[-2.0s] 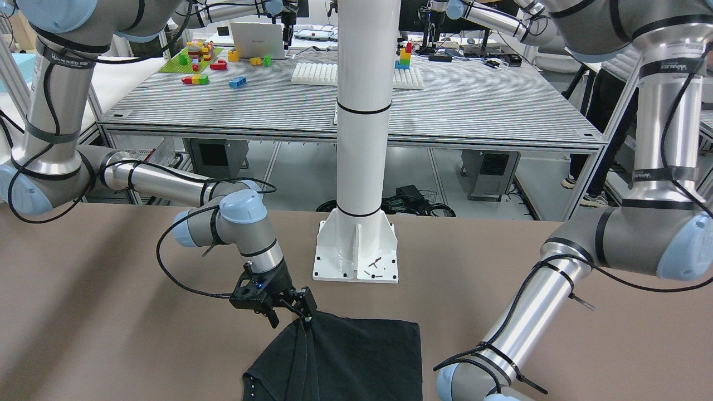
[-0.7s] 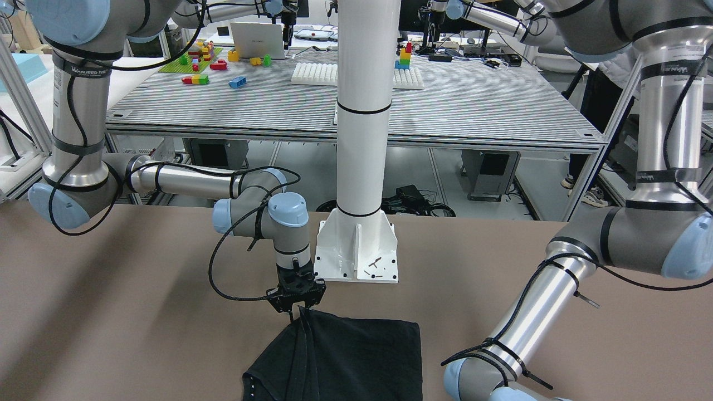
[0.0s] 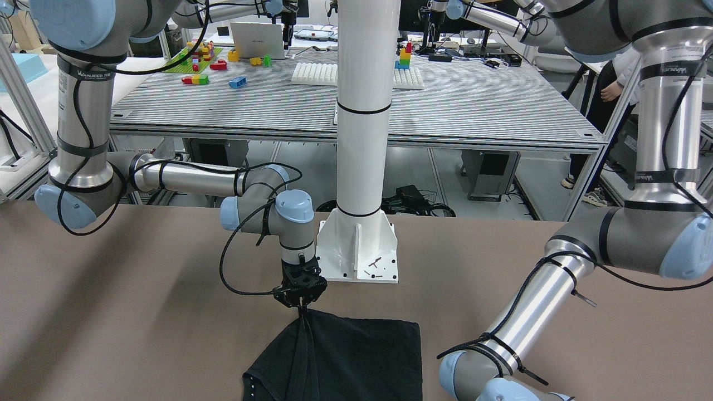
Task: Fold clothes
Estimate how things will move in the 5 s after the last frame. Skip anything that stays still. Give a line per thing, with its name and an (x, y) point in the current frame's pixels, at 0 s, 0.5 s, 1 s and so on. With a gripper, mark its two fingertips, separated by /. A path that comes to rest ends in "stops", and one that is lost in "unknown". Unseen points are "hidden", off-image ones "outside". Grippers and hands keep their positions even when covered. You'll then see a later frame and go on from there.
black shirt: (339, 372) (330, 366) (325, 361) (321, 354) (319, 351) stops
left gripper: (301, 311)/(304, 311) (287, 302)/(290, 302) (280, 295)/(294, 294) (276, 288)/(302, 287) (273, 296)/(307, 295) (277, 314)/(309, 313) (286, 316)/(311, 314) (291, 317)/(311, 315) (288, 316)/(307, 314) (281, 313)/(294, 312) (274, 310)/(282, 310)

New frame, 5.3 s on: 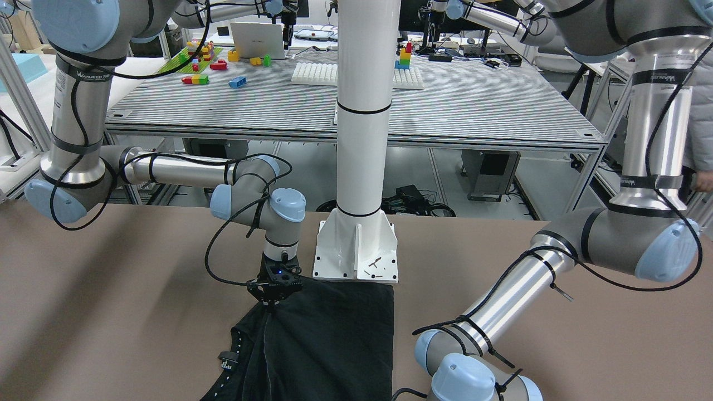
left gripper: (270, 309)/(275, 309) (259, 310)/(281, 309) (247, 336)/(282, 336) (239, 365)/(280, 365) outside outside (227, 368)/(259, 377) (261, 308)/(281, 319) (278, 282)/(292, 292) (281, 280)/(295, 288) (284, 280)/(295, 286)

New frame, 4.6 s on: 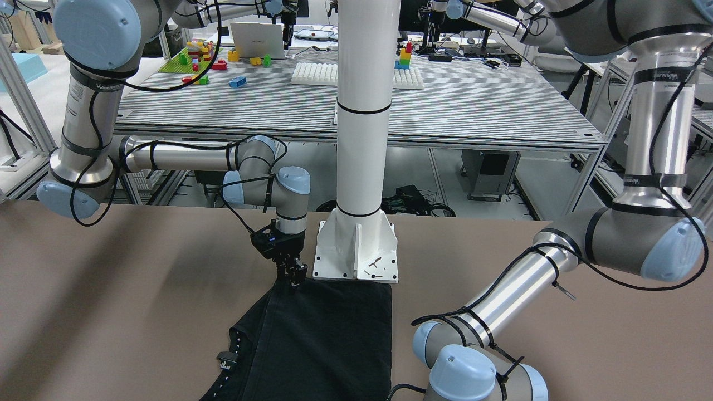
right gripper: outside outside outside outside outside (398, 333)/(421, 330) (394, 314)/(412, 315) (390, 295)/(404, 300) (389, 283)/(398, 289) stops

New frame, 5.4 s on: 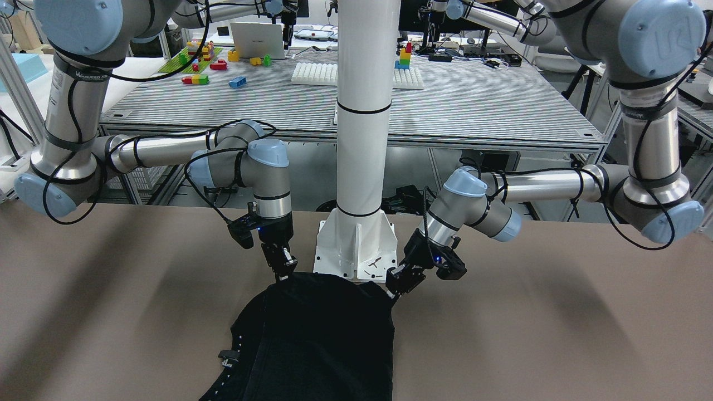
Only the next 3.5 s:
black shirt: (312, 344) (304, 369) (283, 389) (236, 396) (208, 400) stops
left gripper: (281, 280)/(284, 282) (258, 328)/(262, 331) (243, 361)/(247, 364) outside outside outside outside outside
right gripper: (391, 296)/(394, 299) (387, 359)/(391, 360) (384, 400)/(389, 400) outside outside outside outside outside

